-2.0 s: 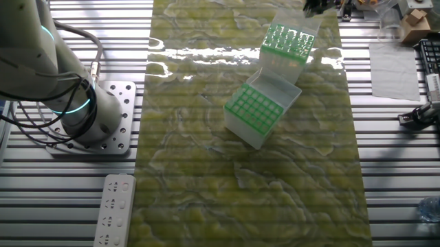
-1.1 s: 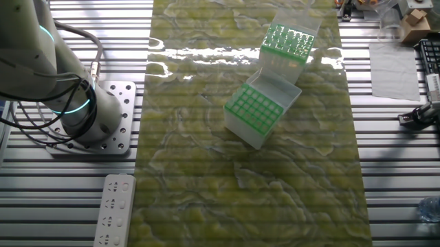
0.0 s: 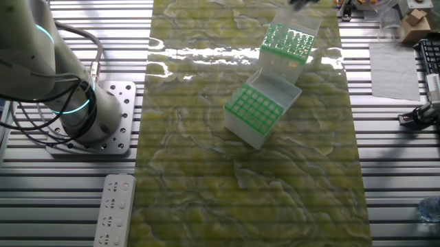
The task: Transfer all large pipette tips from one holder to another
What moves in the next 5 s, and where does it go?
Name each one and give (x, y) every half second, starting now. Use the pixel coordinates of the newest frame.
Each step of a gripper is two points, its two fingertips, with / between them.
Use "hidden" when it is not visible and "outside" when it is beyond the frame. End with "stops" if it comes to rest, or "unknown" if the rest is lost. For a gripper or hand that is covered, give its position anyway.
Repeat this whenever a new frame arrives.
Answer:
clear large pipette tip: (289, 25) (270, 45) (258, 54) (260, 55) (260, 55) (255, 61) (250, 67) (247, 71) (247, 77) (248, 80) (245, 83)
gripper: (292, 7)/(295, 10) (274, 26)/(276, 29) (263, 34)/(266, 37) (265, 34)/(267, 37) (266, 33)/(268, 36) (257, 41)/(259, 44) (250, 48)/(252, 51) (251, 51)/(253, 54) (252, 55)/(254, 59) (252, 59)/(254, 62) (248, 62)/(250, 65)

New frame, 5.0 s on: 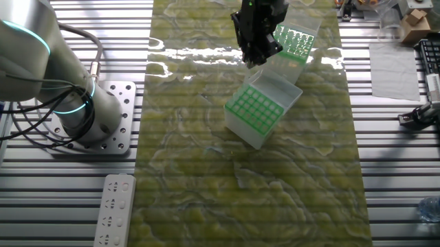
clear large pipette tip: (245, 83) (243, 96) stops
gripper: (248, 62)/(250, 65) (247, 62)/(252, 69) (255, 53)/(261, 62) (280, 37)/(280, 37) (294, 34)/(294, 34) (297, 36)/(298, 42) (299, 38)/(300, 44) (299, 39)/(300, 45) stops

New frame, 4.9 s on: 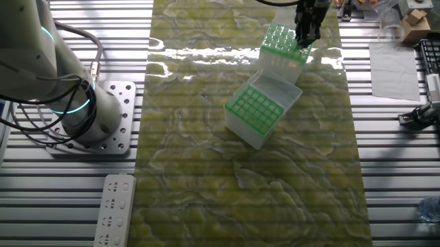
clear large pipette tip: (293, 62) (292, 62) (291, 61) (290, 59) (293, 49) (293, 35) (289, 26) (285, 33) (275, 50) (260, 69) (249, 79)
clear large pipette tip: (279, 60) (279, 60) (279, 60) (279, 60) (278, 61) (275, 62) (270, 63) stops
gripper: (298, 41)/(299, 47) (297, 40)/(297, 47) (294, 41)/(294, 48) (295, 42)/(295, 45) (297, 34)/(298, 37) (301, 15)/(302, 19) (297, 5)/(298, 8) (295, 7)/(297, 10) (286, 23)/(289, 26) (266, 46)/(268, 49) (253, 58)/(256, 60)

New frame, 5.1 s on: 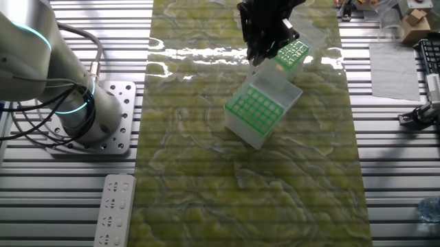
clear large pipette tip: (247, 82) (246, 84) (244, 88) (242, 90) (240, 92) (239, 95) (237, 101) (236, 106) stops
gripper: (253, 59)/(255, 62) (251, 64)/(254, 67) (250, 66)/(253, 68) (248, 67)/(251, 70) (246, 69)/(248, 72) (244, 73)/(247, 76) (241, 78)/(244, 81) (240, 76)/(249, 84) (256, 62)/(265, 73) (276, 43)/(280, 49) (281, 41)/(285, 47)

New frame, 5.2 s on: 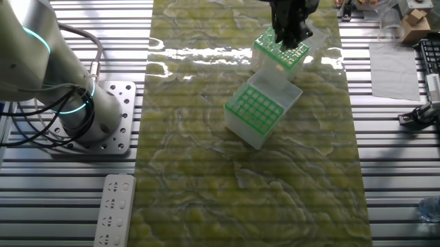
clear large pipette tip: (270, 63) (270, 63) (270, 63) (270, 63) (270, 63) (270, 63) (270, 63) (270, 63) (270, 62) (270, 57) (272, 46)
gripper: (279, 44)/(283, 49) (277, 43)/(281, 49) (274, 44)/(278, 50) (274, 44)/(278, 50) (274, 44)/(278, 50) (273, 40)/(277, 46) (272, 45)/(276, 50) (272, 46)/(277, 52) (274, 48)/(275, 50) (274, 38)/(276, 40) (274, 26)/(276, 29)

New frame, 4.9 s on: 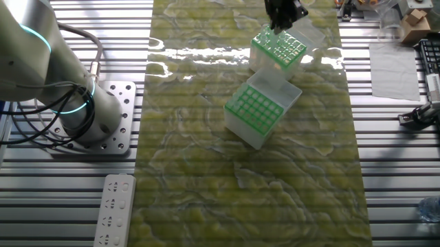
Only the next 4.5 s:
clear large pipette tip: (271, 49) (276, 37) (278, 32) (273, 42) (265, 60) (264, 63) (264, 63) (263, 65) (255, 74) (251, 82)
gripper: (274, 29)/(276, 31) (280, 14)/(282, 17) (282, 7)/(284, 9) (274, 24)/(277, 26) (266, 40)/(269, 42) (267, 39)/(270, 42) (266, 40)/(269, 42) (266, 41)/(269, 43) (256, 52)/(259, 54) (252, 59)/(255, 62)

